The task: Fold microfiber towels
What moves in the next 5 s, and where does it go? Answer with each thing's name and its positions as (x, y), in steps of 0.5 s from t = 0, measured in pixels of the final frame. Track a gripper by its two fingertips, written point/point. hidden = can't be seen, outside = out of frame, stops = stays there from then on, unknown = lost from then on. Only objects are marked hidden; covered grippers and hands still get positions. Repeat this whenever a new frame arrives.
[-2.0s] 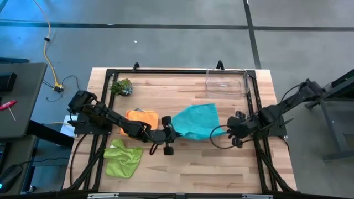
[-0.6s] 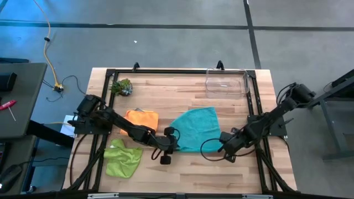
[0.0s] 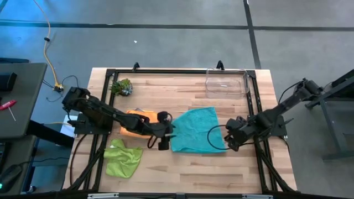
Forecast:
teal microfiber towel: (198, 132) (198, 132) (198, 132) (198, 132) (198, 133) (198, 136) (200, 137) (201, 137) (203, 138) (204, 140) (206, 142)
robot's left gripper: (176, 129)/(176, 136) (181, 145)/(181, 145) (179, 164)/(179, 164) (179, 126)/(179, 126) (178, 121)/(178, 121) (173, 131)/(173, 131) (175, 134)/(175, 134) (177, 108)/(177, 108) (184, 109)/(184, 109) (191, 123)/(191, 123) (200, 130)/(200, 130)
robot's right gripper: (225, 140)/(228, 133) (220, 139)/(220, 138) (217, 137)/(217, 137) (213, 133)/(213, 133) (212, 141)/(212, 141) (219, 146)/(219, 146) (218, 146)/(218, 146) (218, 147)/(218, 147) (220, 154)/(220, 154) (220, 147)/(220, 147) (224, 135)/(224, 135)

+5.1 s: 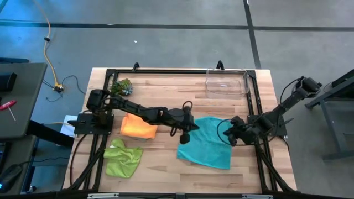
teal microfiber towel: (206, 143) (206, 143) (207, 146) (207, 149) (207, 149) (207, 149) (207, 149) (207, 149) (206, 151) (205, 155) (201, 154)
robot's left gripper: (199, 129)/(199, 129) (195, 132)/(195, 132) (192, 149)/(192, 149) (197, 137)/(197, 137) (190, 131)/(190, 131) (182, 130)/(182, 130) (180, 141)/(180, 141) (181, 145)/(181, 145) (180, 144)/(180, 144) (178, 144)/(178, 144) (176, 139)/(176, 139)
robot's right gripper: (223, 134)/(223, 134) (217, 124)/(217, 124) (211, 129)/(211, 129) (214, 128)/(214, 128) (213, 129)/(213, 129) (209, 122)/(209, 122) (202, 123)/(204, 119) (200, 131)/(202, 128) (197, 137)/(199, 134) (202, 153)/(202, 149) (215, 148)/(216, 143)

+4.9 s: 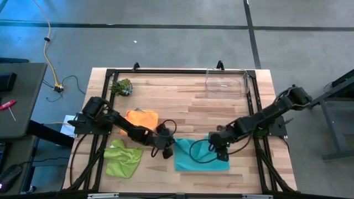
teal microfiber towel: (201, 154) (200, 153) (199, 152) (200, 151) (201, 148) (201, 143) (201, 142) (201, 142) (203, 142) (205, 143) (207, 143)
robot's left gripper: (176, 141)/(176, 141) (176, 138)/(176, 138) (176, 137)/(176, 137) (175, 138)/(175, 138) (175, 139)/(175, 139) (178, 142)/(178, 142) (177, 142)/(177, 142) (177, 129)/(177, 129) (175, 126)/(175, 126) (176, 127)/(176, 127) (177, 130)/(177, 132)
robot's right gripper: (215, 152)/(215, 146) (210, 137)/(211, 133) (206, 139)/(206, 135) (205, 133)/(205, 133) (210, 119)/(210, 119) (220, 117)/(220, 117) (220, 117)/(225, 114) (216, 139)/(218, 135) (214, 150)/(214, 149) (219, 149)/(219, 149) (224, 151)/(224, 151)

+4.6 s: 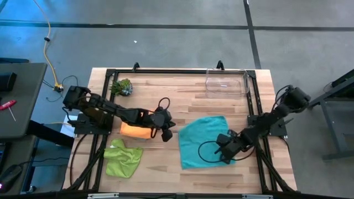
teal microfiber towel: (205, 143) (207, 143) (209, 144) (209, 142) (208, 140) (208, 140) (208, 140) (209, 140) (204, 134) (203, 134) (204, 142)
robot's left gripper: (175, 125)/(175, 125) (178, 131)/(178, 134) (185, 130)/(185, 138) (185, 123)/(186, 130) (182, 110)/(184, 117) (183, 118)/(184, 126) (190, 117)/(188, 125) (190, 120)/(190, 121) (187, 113)/(187, 114) (186, 113)/(185, 115) (185, 108)/(184, 111)
robot's right gripper: (221, 149)/(221, 149) (224, 151)/(224, 151) (223, 152)/(223, 152) (223, 152)/(223, 152) (224, 157)/(224, 157) (225, 158)/(225, 158) (224, 158)/(224, 158) (225, 159)/(225, 159) (227, 165)/(227, 165) (209, 151)/(209, 151) (208, 160)/(208, 160)

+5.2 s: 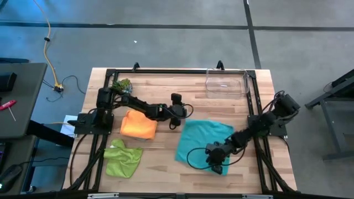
teal microfiber towel: (204, 145) (206, 148) (208, 150) (209, 151) (209, 151) (209, 151) (209, 151) (209, 150) (208, 145) (206, 142) (205, 141)
robot's left gripper: (185, 105)/(185, 109) (188, 122)/(187, 126) (183, 126)/(181, 133) (190, 128)/(188, 135) (188, 120)/(188, 120) (185, 111)/(185, 111) (191, 141)/(191, 141) (188, 154)/(188, 154) (187, 147)/(187, 147) (184, 143)/(184, 143) (183, 134)/(183, 134)
robot's right gripper: (210, 165)/(210, 165) (217, 171)/(217, 171) (216, 171)/(216, 171) (216, 171)/(216, 171) (216, 171)/(216, 171) (215, 172)/(215, 172) (219, 156)/(219, 156) (226, 136)/(226, 136) (223, 125)/(223, 125) (226, 121)/(226, 121) (223, 120)/(223, 120)

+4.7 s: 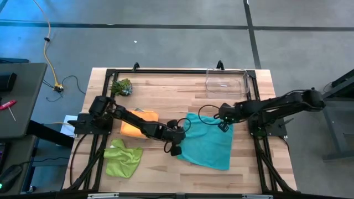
robot's left gripper: (183, 140)/(183, 140) (185, 128)/(185, 128) (184, 114)/(184, 114) (183, 111)/(183, 111) (183, 110)/(183, 110) (182, 114)/(182, 114) (182, 113)/(182, 113) (183, 111)/(183, 111) (188, 109)/(189, 114) (191, 112)/(193, 118) (191, 115)/(192, 117)
robot's right gripper: (224, 119)/(224, 119) (222, 121)/(222, 121) (221, 123)/(221, 123) (225, 124)/(227, 120) (229, 123)/(236, 123) (229, 122)/(236, 124) (231, 121)/(235, 122) (234, 121)/(234, 121) (233, 121)/(233, 121) (233, 121)/(233, 121) (230, 121)/(230, 121)

